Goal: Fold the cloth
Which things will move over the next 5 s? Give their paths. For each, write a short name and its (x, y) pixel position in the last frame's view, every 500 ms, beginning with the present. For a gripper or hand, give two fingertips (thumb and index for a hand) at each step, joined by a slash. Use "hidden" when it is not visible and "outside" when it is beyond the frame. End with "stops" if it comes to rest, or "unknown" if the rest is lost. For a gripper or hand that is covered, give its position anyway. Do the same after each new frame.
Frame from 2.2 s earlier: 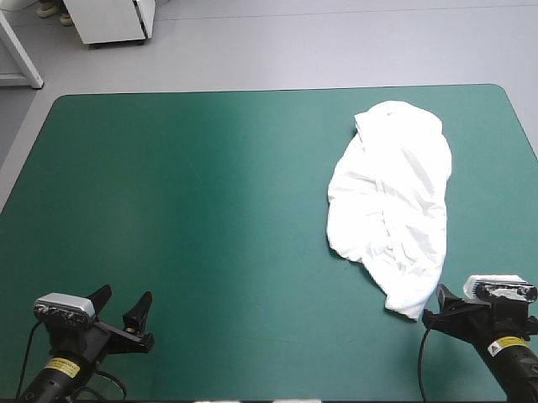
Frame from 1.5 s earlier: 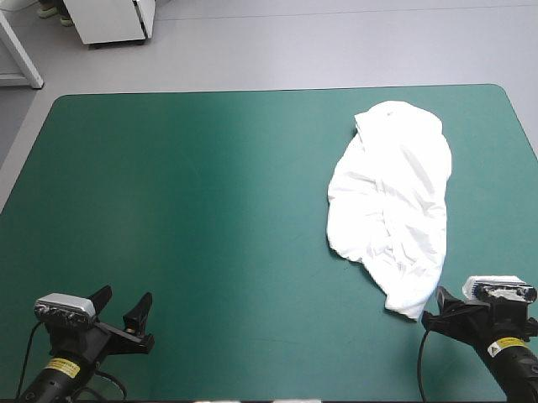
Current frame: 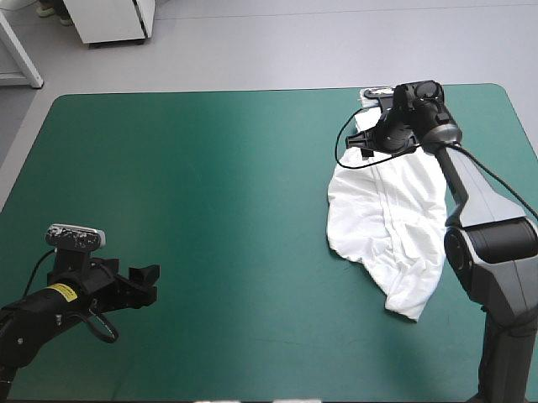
white T-shirt cloth: (393, 200) (341, 224) (288, 247) (251, 266) (247, 270) (247, 270) (247, 270) (247, 270) (247, 270) (247, 270) (243, 265)
left gripper: (117, 260)/(158, 267) (110, 257)/(152, 265) (102, 254)/(145, 263) (93, 249)/(137, 258) (91, 243)/(134, 251) (116, 227)/(149, 235) (156, 192)/(174, 200) (163, 199)/(180, 204) (169, 201)/(173, 202) (169, 201)/(172, 202) (167, 195)/(171, 196)
right gripper: (373, 156)/(393, 154) (308, 197)/(323, 195) (243, 238)/(252, 235) (198, 272)/(207, 261) (211, 269)/(230, 245) (277, 275)/(300, 249) (373, 358)/(393, 326) (380, 363)/(400, 332) (357, 341)/(372, 315) (351, 320)/(361, 307) (354, 292)/(358, 289)

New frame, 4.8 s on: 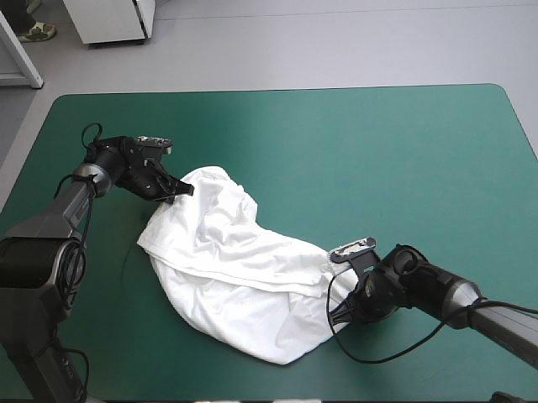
white T-shirt cloth: (247, 270) (234, 252) (232, 240) (230, 228) (237, 218) (245, 206) (241, 208) stops
left gripper: (169, 201)/(172, 202) (162, 180)/(167, 181) (103, 147)/(107, 149) (41, 113)/(46, 116) (40, 102)/(46, 105) (126, 140)/(131, 143) (145, 142)/(151, 146) (132, 170)/(143, 176) (119, 198)/(135, 206) (120, 219)/(138, 228) (126, 222)/(142, 229)
right gripper: (353, 316)/(356, 312) (357, 239)/(361, 236) outside outside (477, 45)/(483, 41) (350, 92)/(356, 89) (343, 101)/(350, 99) (360, 122)/(373, 117) (376, 142)/(397, 136) (388, 157)/(412, 148) (377, 160)/(401, 153)
passer-by's hand: outside outside outside outside (225, 47)/(219, 56) (313, 38)/(305, 46) (371, 36)/(361, 47) (428, 45)/(419, 56) (485, 54)/(478, 65) (525, 64)/(517, 77) (536, 53)/(534, 64)

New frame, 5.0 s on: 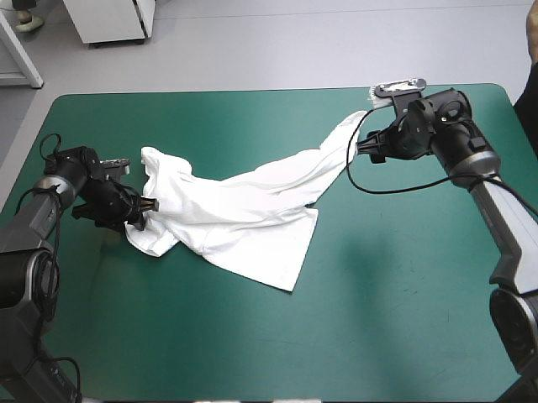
white T-shirt cloth: (240, 209) (241, 209) (241, 209) (260, 197) (292, 177) (324, 157) (296, 175) (276, 183) (272, 186) stops
left gripper: (126, 222)/(142, 229) (147, 222)/(152, 224) (148, 222)/(152, 224) outside outside outside (25, 134)/(31, 137) (107, 124)/(113, 126) (137, 136)/(156, 136) (132, 151)/(146, 156) (139, 150)/(152, 154)
right gripper: (377, 160)/(400, 153) (347, 156)/(369, 151) (341, 162)/(347, 160) outside outside outside (437, 32)/(444, 29) (372, 72)/(377, 70) (338, 116)/(364, 112) (370, 136)/(397, 129) (346, 205)/(371, 192)

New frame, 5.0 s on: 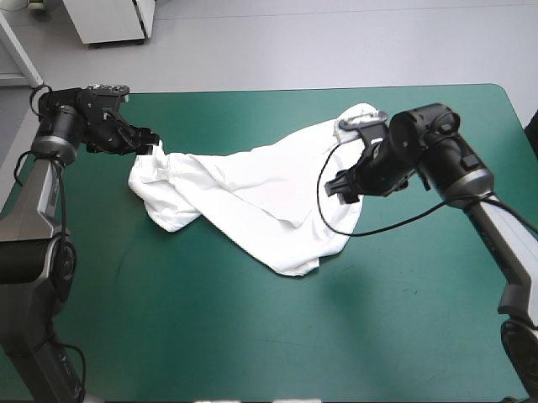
white T-shirt cloth: (272, 186) (272, 186) (272, 186) (272, 187) (268, 186) (261, 182) (253, 177) (246, 180) (245, 193) (249, 205) (256, 218)
left gripper: (138, 150)/(152, 154) (147, 152)/(155, 154) (154, 154)/(158, 154) (153, 156)/(157, 156) (149, 165)/(153, 165) outside outside outside (62, 72)/(67, 74) (138, 88)/(145, 90) (152, 106)/(174, 107)
right gripper: (349, 201)/(374, 188) (322, 248)/(344, 230) (296, 287)/(316, 265) (283, 278)/(297, 264) (302, 248)/(307, 244) (379, 155)/(385, 151) (456, 63)/(464, 59) (450, 6)/(458, 2) (356, 21)/(362, 18) (337, 62)/(345, 60) (339, 98)/(365, 92)

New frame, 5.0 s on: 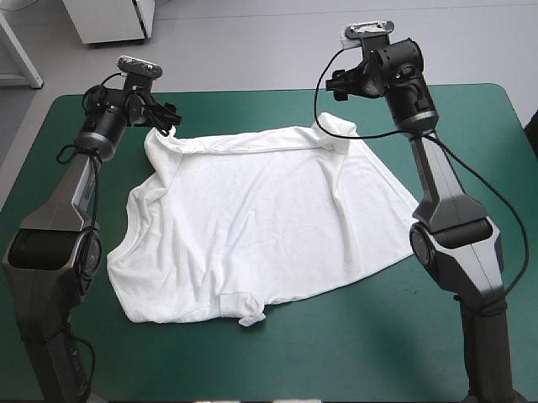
white T-shirt cloth: (256, 218) (256, 218) (256, 218) (256, 218) (256, 218) (256, 218) (256, 219) (252, 199) (237, 141) (223, 111) (218, 143)
left gripper: (153, 106)/(175, 107) (115, 101)/(138, 104) (112, 115)/(132, 125) (134, 144)/(154, 151) (156, 174)/(176, 178) (167, 175)/(171, 176) (166, 175)/(171, 176) (147, 143)/(151, 144) (88, 54)/(94, 57) (32, 14)/(39, 18) (41, 45)/(48, 47)
right gripper: (340, 98)/(365, 92) (328, 108)/(356, 98) (317, 209)/(337, 184) (291, 274)/(309, 248) (265, 340)/(280, 312) (232, 346)/(249, 316) (236, 320)/(241, 316) (244, 248)/(249, 244) (307, 110)/(314, 104) (379, 27)/(387, 20) (342, 56)/(349, 51)

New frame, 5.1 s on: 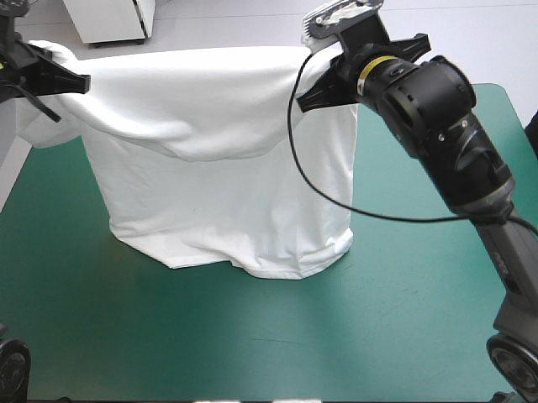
white T-shirt cloth: (216, 152) (247, 165) (256, 178) (256, 180) (256, 181) (256, 181) (256, 181) (256, 181) (256, 181) (253, 169) (247, 148)
left gripper: (44, 53)/(50, 55) (119, 76)/(124, 78) (151, 93)/(166, 94) (144, 131)/(163, 133) (134, 175)/(153, 180) (126, 213)/(146, 221) (140, 220)/(155, 224) (150, 222)/(156, 223) (152, 222)/(157, 224) (145, 196)/(150, 198) (127, 149)/(132, 149)
right gripper: (331, 64)/(338, 60) (339, 75)/(345, 72) (332, 87)/(352, 84) (346, 132)/(373, 127) (366, 187)/(395, 181) (383, 237)/(414, 230) (373, 243)/(405, 239) (359, 240)/(386, 238) (349, 238)/(364, 238) (351, 199)/(356, 197) (360, 146)/(365, 144)

